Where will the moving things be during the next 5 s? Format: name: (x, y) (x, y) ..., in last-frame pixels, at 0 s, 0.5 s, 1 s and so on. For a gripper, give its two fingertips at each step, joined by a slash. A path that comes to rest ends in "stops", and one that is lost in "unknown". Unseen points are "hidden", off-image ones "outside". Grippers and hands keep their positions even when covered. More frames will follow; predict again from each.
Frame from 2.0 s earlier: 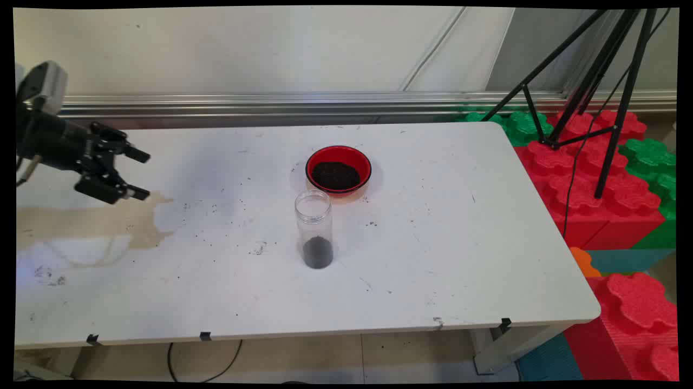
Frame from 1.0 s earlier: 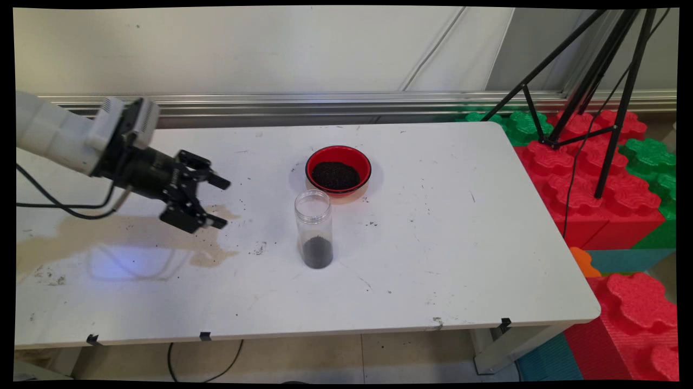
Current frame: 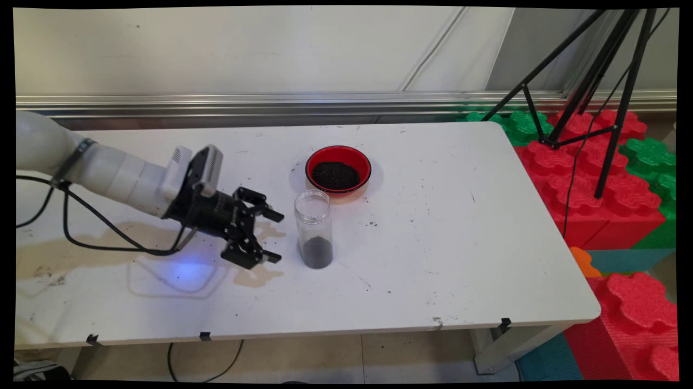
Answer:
clear plastic jar: (315, 230) (315, 230) (315, 230) (315, 230) (315, 230) (315, 230) (316, 228) (317, 225) (319, 210) (322, 195) (323, 182)
robot gripper: (280, 258)/(283, 218) (302, 262)/(301, 222) (316, 264)/(313, 225) (322, 263)/(318, 226) (326, 263)/(321, 227) (327, 263)/(321, 230) (329, 260)/(324, 238) (329, 258)/(325, 237) (333, 248)/(328, 228) (336, 236)/(332, 219) (338, 227)/(335, 213)

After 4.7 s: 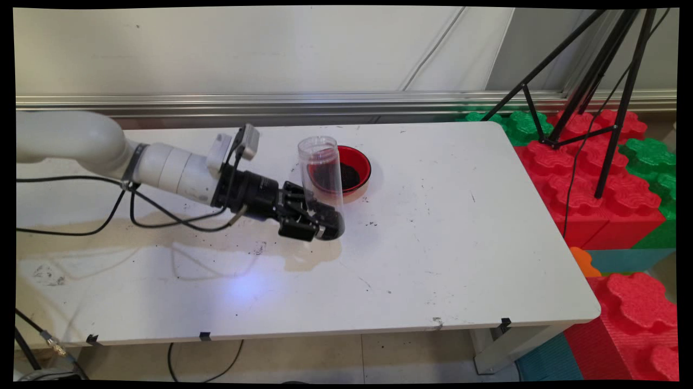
clear plastic jar: (323, 188) (323, 176) (324, 167) (326, 161) (328, 162) (328, 166) (328, 169) (329, 168) (334, 165) (342, 160) (351, 155)
robot gripper: (338, 231)/(334, 215) (339, 223)/(336, 212) (341, 211)/(337, 205) (344, 200)/(339, 199) (347, 198)/(339, 201) (349, 196)/(338, 204) (350, 192)/(334, 207) (352, 183)/(334, 206) (356, 175)/(337, 202) (366, 164)/(346, 196) (375, 154)/(355, 189)

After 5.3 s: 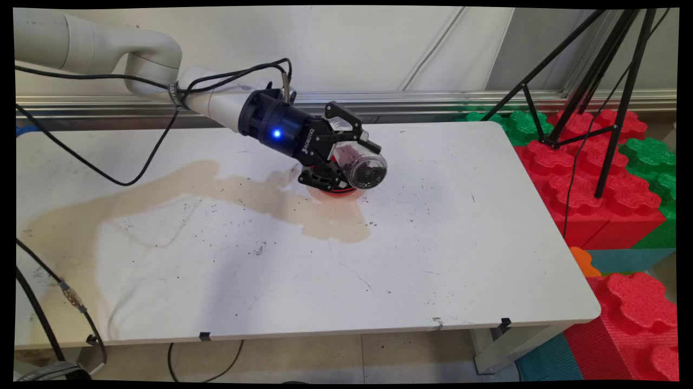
clear plastic jar: (355, 152) (360, 149) (362, 147) (363, 143) (366, 136) (368, 132) (369, 127) (371, 122) (371, 119) (371, 115) (371, 111)
robot gripper: (380, 149)/(360, 186) (387, 143)/(366, 182) (389, 140)/(367, 180) (391, 136)/(371, 177) (396, 126)/(376, 171) (399, 120)/(379, 164) (401, 114)/(382, 157) (403, 108)/(385, 150) (404, 102)/(387, 146) (404, 97)/(389, 141) (404, 91)/(391, 136)

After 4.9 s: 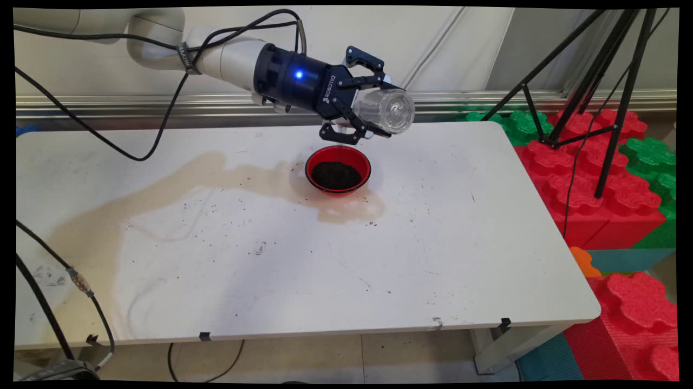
clear plastic jar: (371, 111) (371, 108) (370, 105) (370, 99) (371, 94) (371, 89) (372, 84) (373, 78) (374, 71) (375, 59) (376, 46)
robot gripper: (404, 92)/(391, 136) (403, 86)/(392, 132) (402, 83)/(392, 128) (401, 75)/(394, 118) (401, 68)/(396, 110) (401, 61)/(399, 103) (402, 55)/(401, 96) (402, 48)/(404, 89) (402, 40)/(405, 79) (401, 27)/(407, 65) (401, 12)/(409, 48)

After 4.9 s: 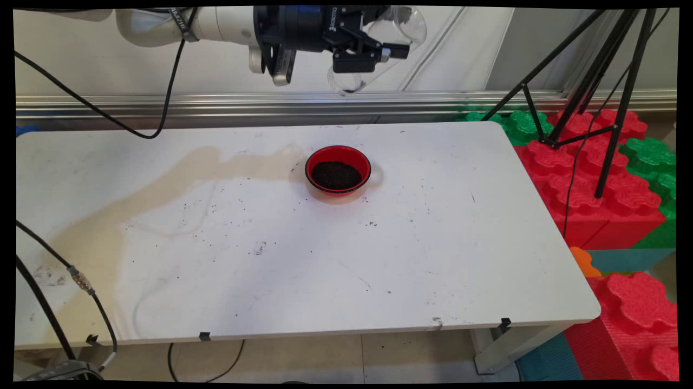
clear plastic jar: (376, 49) (377, 40) (376, 36) (374, 34) (372, 33) (369, 32) (366, 44) (361, 56) (352, 75) (341, 86) (331, 96)
robot gripper: (401, 15)/(408, 52) (401, 3)/(409, 37) (400, 0)/(408, 30) (398, 2)/(403, 38) (396, 3)/(398, 45) (394, 5)/(394, 53) (393, 20)/(388, 71) (390, 37)/(380, 88) (381, 66)/(363, 111) (368, 94)/(350, 125) (356, 120)/(340, 136)

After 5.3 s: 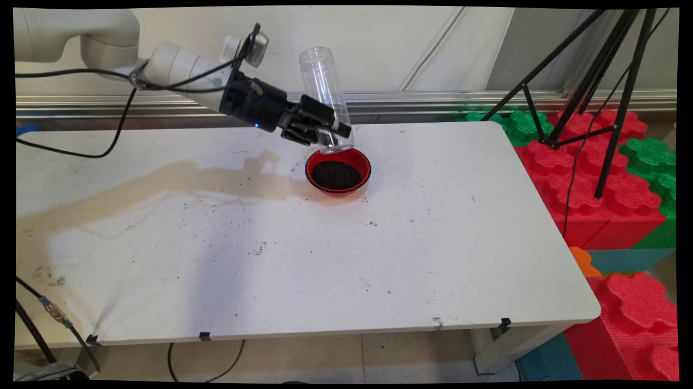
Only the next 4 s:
clear plastic jar: (327, 100) (320, 112) (314, 128) (310, 145) (309, 167) (310, 189) (314, 197) (319, 205) (322, 211)
robot gripper: (350, 131)/(338, 140) (341, 149)/(333, 147) (332, 168)/(328, 160) (325, 186)/(322, 174) (320, 209)/(318, 192) (320, 230)/(314, 208) (323, 236)/(318, 214) (327, 243)/(322, 220) (329, 247)/(325, 225)

